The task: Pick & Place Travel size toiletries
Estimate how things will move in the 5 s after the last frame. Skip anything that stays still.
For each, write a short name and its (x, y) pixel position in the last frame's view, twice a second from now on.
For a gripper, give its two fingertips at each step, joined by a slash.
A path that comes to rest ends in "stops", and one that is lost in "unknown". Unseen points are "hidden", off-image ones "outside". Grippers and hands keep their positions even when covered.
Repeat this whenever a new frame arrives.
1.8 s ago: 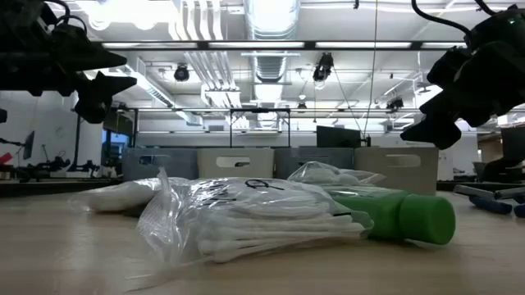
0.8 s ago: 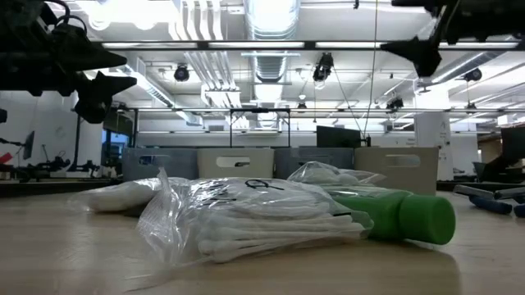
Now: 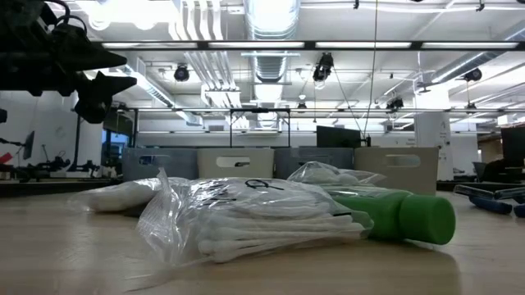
blue disposable razor: (515, 198) (515, 198) (515, 198) (515, 198) (515, 198) (515, 198) (515, 198) (514, 198) (482, 129) (421, 106) hidden
robot's right gripper: outside outside (415, 49)/(422, 77) (486, 89)/(454, 102) outside outside outside outside (495, 139)/(493, 139) (404, 99)/(409, 101) (373, 125)/(377, 126)

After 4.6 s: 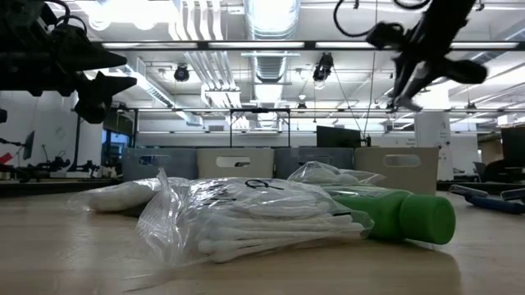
robot's left gripper: (133, 87)/(124, 70) (133, 87)/(124, 70) (133, 87)/(124, 70) (133, 87)/(124, 70) (133, 87)/(124, 70) (133, 87)/(124, 70) (133, 87)/(124, 70) (134, 85)/(125, 67) (136, 51)/(127, 25) (138, 94)/(137, 70) (122, 122)/(114, 103)
robot's right gripper: (394, 104)/(398, 105) (374, 129)/(377, 130) (370, 135)/(383, 138) (368, 133)/(387, 139) (423, 131)/(452, 135) (474, 128)/(523, 129) outside outside outside outside outside

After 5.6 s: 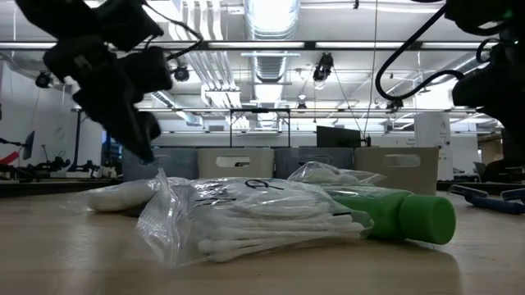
clear bag of cotton swabs and pads: (127, 196) (123, 197) (103, 199) (113, 190) (194, 103) (193, 120) (174, 158) (164, 177) (162, 180) (160, 181) (137, 184)
translucent gray bin: (161, 171) (161, 171) (161, 171) (161, 171) (161, 171) (161, 171) (161, 171) (161, 171) (161, 171) (158, 171) (141, 171)
robot's left gripper: (154, 156)/(142, 143) (176, 190)/(162, 183) (159, 191)/(154, 188) (151, 170)/(151, 170) (196, 79)/(196, 79) (186, 101)/(186, 101) (181, 136)/(181, 136) (170, 159)/(178, 158) (173, 126)/(185, 120) (170, 134)/(171, 117) (161, 161)/(165, 147)
robot's right gripper: outside outside outside outside outside (512, 176)/outside (504, 175)/outside (500, 175)/outside (501, 175)/outside (505, 175)/outside (506, 175)/outside

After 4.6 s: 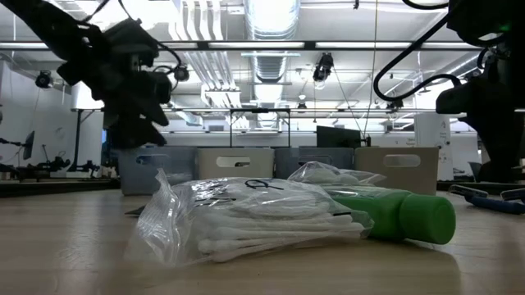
clear bag of cotton swabs and pads: (160, 181) (131, 184) (130, 185) (130, 185) (141, 185) (162, 185) (167, 184) stops
clear bag of cotton swabs and pads: (203, 189) (203, 189) (203, 189) (203, 189) (203, 189) (203, 189) (203, 189) (203, 189) (203, 189) (204, 187) (198, 168)
translucent gray bin: (157, 171) (137, 171) (136, 171) (136, 171) (146, 171) (164, 171) stops
robot's left gripper: (165, 142)/(167, 125) (168, 150)/(172, 136) (111, 125)/(120, 124) (64, 144)/(70, 145) (81, 167)/(85, 169) (137, 168)/(141, 169) (124, 152)/(127, 153) (141, 149)/(144, 145) (162, 183)/(173, 172) (172, 198)/(177, 192) (166, 182)/(166, 181)
robot's right gripper: (505, 175)/outside (506, 175)/outside (502, 176)/outside (505, 180)/outside (507, 180)/outside (507, 179)/outside (508, 179)/outside (505, 182)/outside (504, 185)/outside (502, 185)/outside (507, 186)/outside

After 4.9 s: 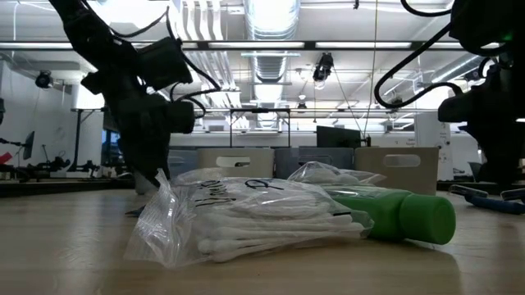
clear bag of cotton swabs and pads: (201, 184) (185, 105) (185, 138) (179, 164) (176, 173) stops
clear bag of cotton swabs and pads: (250, 219) (250, 219) (250, 219) (250, 219) (250, 219) (250, 219) (250, 219) (250, 219) (250, 219) (246, 219) (222, 186)
robot's left gripper: (171, 190)/(171, 190) (170, 88)/(170, 88) (173, 117)/(174, 117) (175, 151)/(176, 154) (178, 93)/(177, 89) (174, 64)/(167, 38) (142, 91)/(150, 59) (98, 140)/(141, 85) (123, 226)/(179, 165) (185, 227)/(222, 188) (205, 157)/(208, 153)
robot's right gripper: (506, 186)/outside (508, 186)/outside (508, 186)/outside (504, 184)/outside (486, 181)/outside (473, 180)/outside (485, 180)/outside (476, 178)/(512, 186) (479, 181)/(507, 186) (483, 184)/(506, 187) (488, 189)/(507, 191)

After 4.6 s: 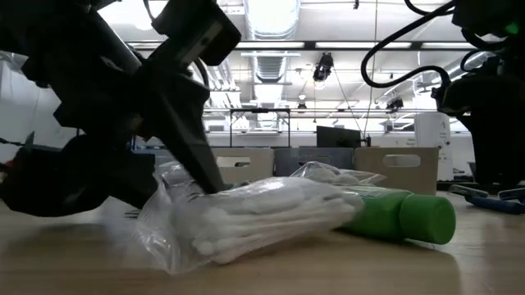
clear bag of cotton swabs and pads: (244, 220) (216, 177) (188, 135) (169, 120) (162, 145) (166, 160) (169, 166) stops
robot's left gripper: (184, 224)/(213, 194) (198, 145)/(199, 144) (173, 59)/(174, 59) (167, 115)/(167, 115) (169, 136)/(169, 136) (184, 156)/(182, 157) (193, 137)/(184, 144) (184, 90)/(181, 99) (187, 69)/(194, 70) stops
robot's right gripper: (483, 184)/(505, 188) (490, 191)/(508, 192) (491, 191)/(510, 193) (487, 192)/(517, 195) (483, 191)/(521, 196) (483, 191)/(517, 196) (485, 190)/(514, 195) (442, 144)/(470, 161) (399, 155)/(434, 183) (364, 178)/(398, 203) (336, 166)/(366, 193)

